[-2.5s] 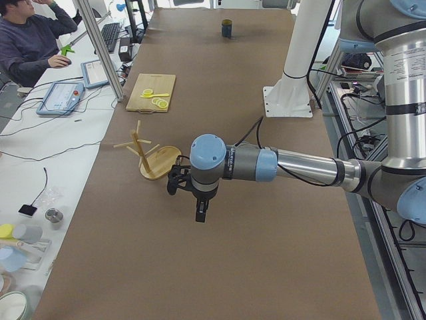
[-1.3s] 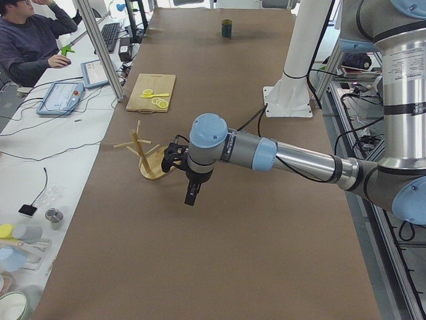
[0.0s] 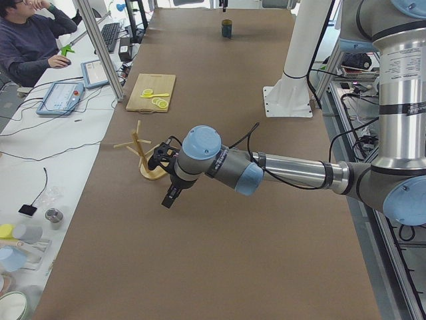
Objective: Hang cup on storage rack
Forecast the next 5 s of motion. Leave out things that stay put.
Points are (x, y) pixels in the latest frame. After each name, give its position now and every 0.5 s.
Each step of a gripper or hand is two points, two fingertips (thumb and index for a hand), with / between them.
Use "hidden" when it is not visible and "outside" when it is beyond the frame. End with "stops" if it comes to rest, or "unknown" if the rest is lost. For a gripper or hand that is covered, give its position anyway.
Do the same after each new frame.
dark teal mug with yellow interior: (227, 29) (227, 29) (224, 29) (220, 29) (207, 30) (196, 38) (194, 52) (191, 67) (194, 78) (199, 86) (204, 94)
robot's right gripper: (224, 13)/(220, 7) (223, 22)/(221, 17) (224, 24)/(222, 21) (220, 24)/(220, 23) (206, 24)/(206, 24) (189, 31)/(189, 31) (183, 48)/(183, 48) (189, 62)/(189, 62) (199, 74)/(199, 73) (206, 84)/(206, 84) (204, 86)/(206, 83)

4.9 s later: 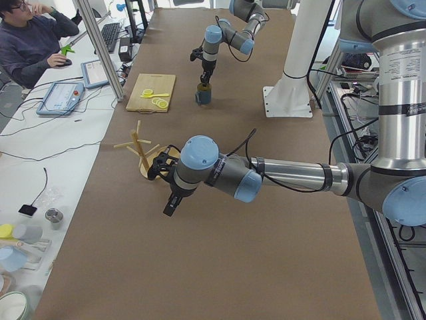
robot's left gripper: (169, 210)/(181, 188) (169, 210)/(181, 188) (165, 190)/(178, 169) (169, 146)/(182, 127) (170, 126)/(183, 111) (174, 112)/(187, 101) (183, 108)/(195, 98) (186, 111)/(197, 103) (194, 110)/(204, 103) (194, 105)/(203, 100) (194, 102)/(201, 98)
robot's right gripper: (204, 86)/(206, 83) (198, 81)/(203, 73) (186, 63)/(190, 55) (182, 43)/(183, 35) (188, 25)/(188, 18) (199, 14)/(198, 8) (212, 14)/(211, 8) stops

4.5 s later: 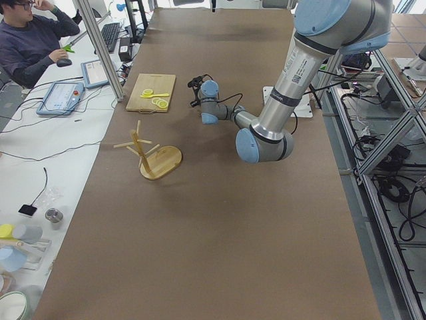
robot's left gripper: (194, 105)/(203, 100) (194, 102)/(201, 98) (191, 102)/(198, 98) (192, 101)/(198, 97) (192, 98)/(198, 94) (195, 96)/(199, 94) (198, 93)/(199, 93) (194, 90)/(194, 90) (180, 88)/(181, 88) (172, 89)/(172, 88) (167, 86)/(167, 85)

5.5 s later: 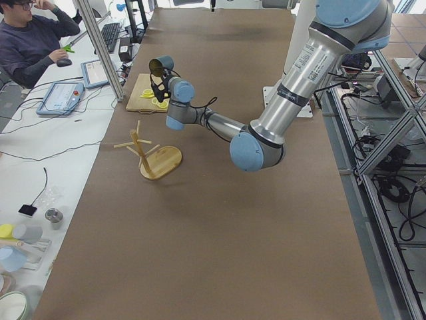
dark teal mug with yellow interior: (162, 67) (158, 73) (154, 79) (151, 86) (150, 95) (149, 105) (147, 110) (146, 107) (144, 105) (141, 106) (139, 111)
robot's left gripper: (167, 80)/(167, 79) (165, 75)/(164, 74) (164, 82)/(163, 82) (162, 91)/(161, 91) (161, 100)/(161, 100) (161, 108)/(160, 108) (159, 113)/(158, 113) (158, 111)/(157, 111) (156, 106)/(155, 106) (153, 107)/(152, 107) (151, 113)/(150, 113)

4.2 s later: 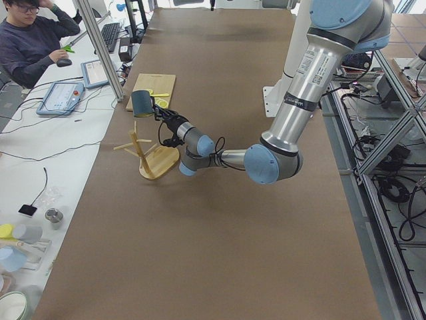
dark teal mug with yellow interior: (142, 104) (140, 108) (139, 115) (138, 122) (138, 125) (138, 128) stops
robot's left gripper: (154, 106)/(154, 106) (151, 109)/(151, 109) (150, 118)/(150, 118) (151, 124)/(150, 124) (151, 127)/(151, 127) (153, 128)/(149, 128) (161, 125)/(147, 127) (164, 111)/(150, 111) (174, 101)/(163, 95) (190, 100)/(185, 89) (197, 99)/(198, 84)

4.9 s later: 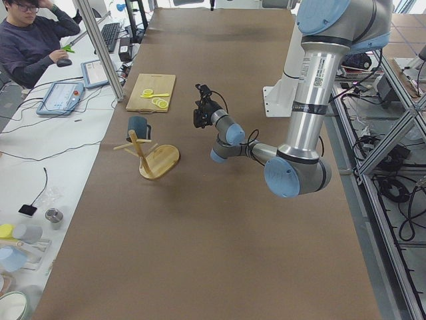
hand on the left: (39, 6)/(36, 1) (38, 6)/(36, 1) (38, 5)/(35, 1) (37, 5)/(35, 1) (36, 4)/(34, 1) (36, 5)/(33, 1) (35, 6)/(32, 3) (35, 6)/(31, 5) (36, 7)/(32, 5) (35, 7)/(30, 5) (34, 8)/(29, 6)
robot's left gripper: (196, 100)/(197, 85) (200, 100)/(206, 82) (195, 112)/(206, 98) (188, 127)/(201, 117) (174, 141)/(188, 136) (155, 163)/(172, 160) (162, 189)/(179, 176) (179, 207)/(189, 186) (192, 222)/(198, 199) (197, 231)/(203, 207) (204, 238)/(209, 213)

